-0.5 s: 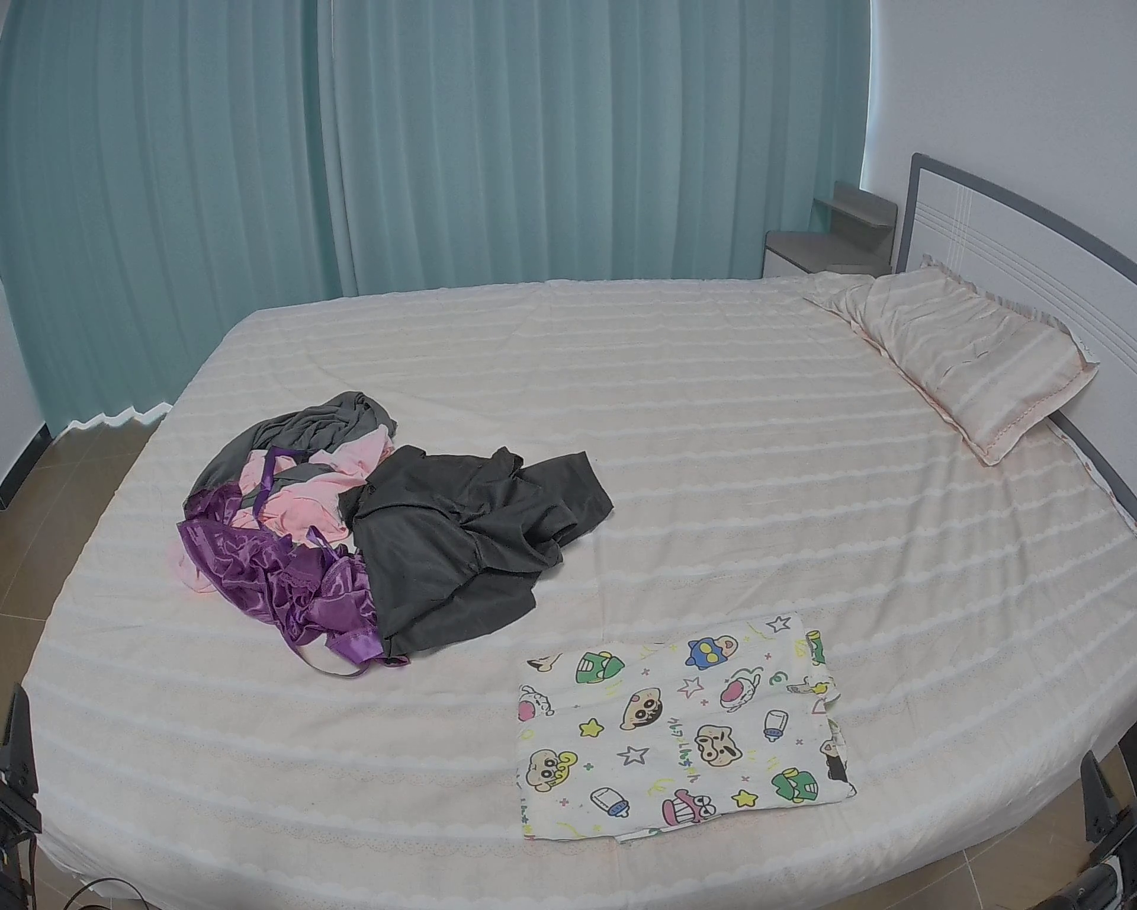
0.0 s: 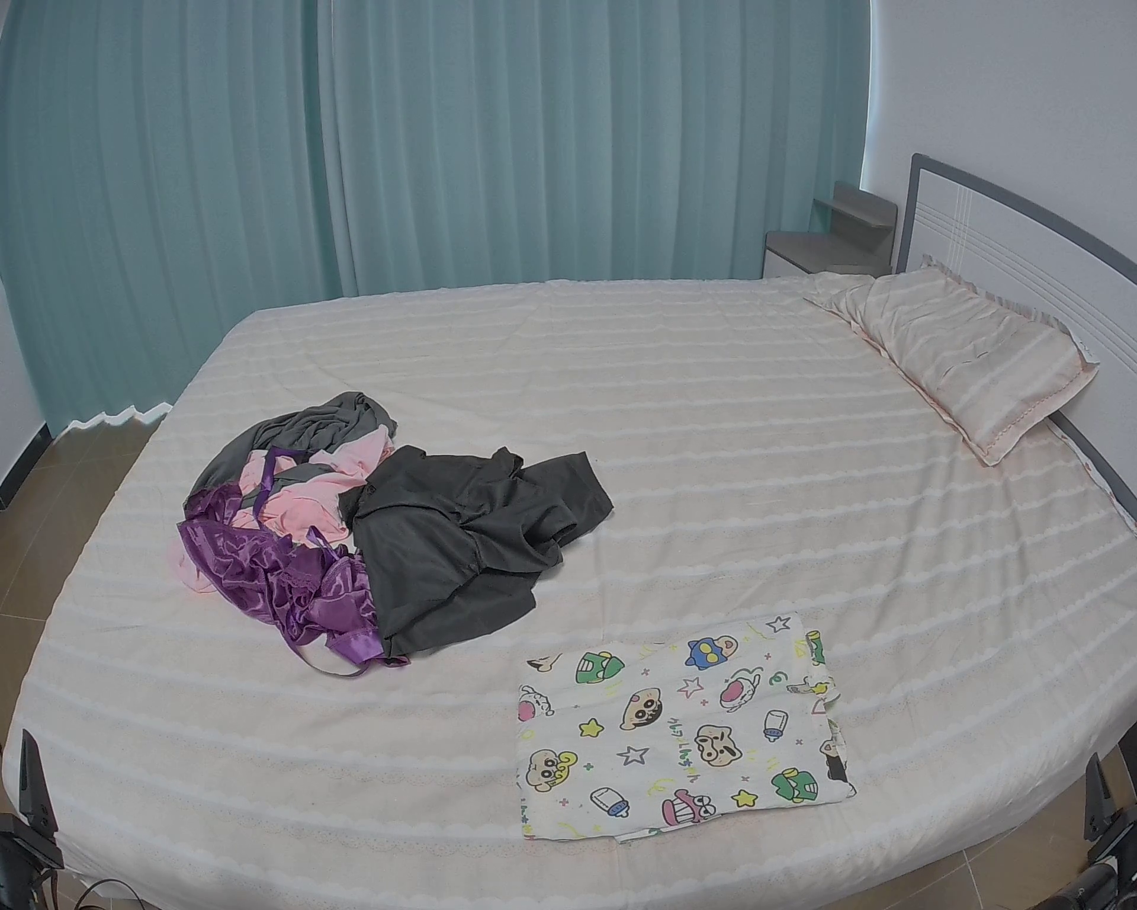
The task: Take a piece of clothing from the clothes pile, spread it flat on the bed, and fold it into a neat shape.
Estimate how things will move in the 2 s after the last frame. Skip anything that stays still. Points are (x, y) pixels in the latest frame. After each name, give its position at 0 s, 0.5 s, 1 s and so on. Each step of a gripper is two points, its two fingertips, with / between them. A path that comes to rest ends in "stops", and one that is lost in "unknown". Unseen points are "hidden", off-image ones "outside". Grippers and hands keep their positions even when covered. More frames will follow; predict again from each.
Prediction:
robot's left gripper: outside/(28, 734) outside/(60, 748) (31, 747)/(103, 775) (49, 757)/(129, 797) (49, 757)/(128, 796)
robot's right gripper: (1095, 755)/outside (1078, 756)/outside (1061, 775)/(1124, 726) stops

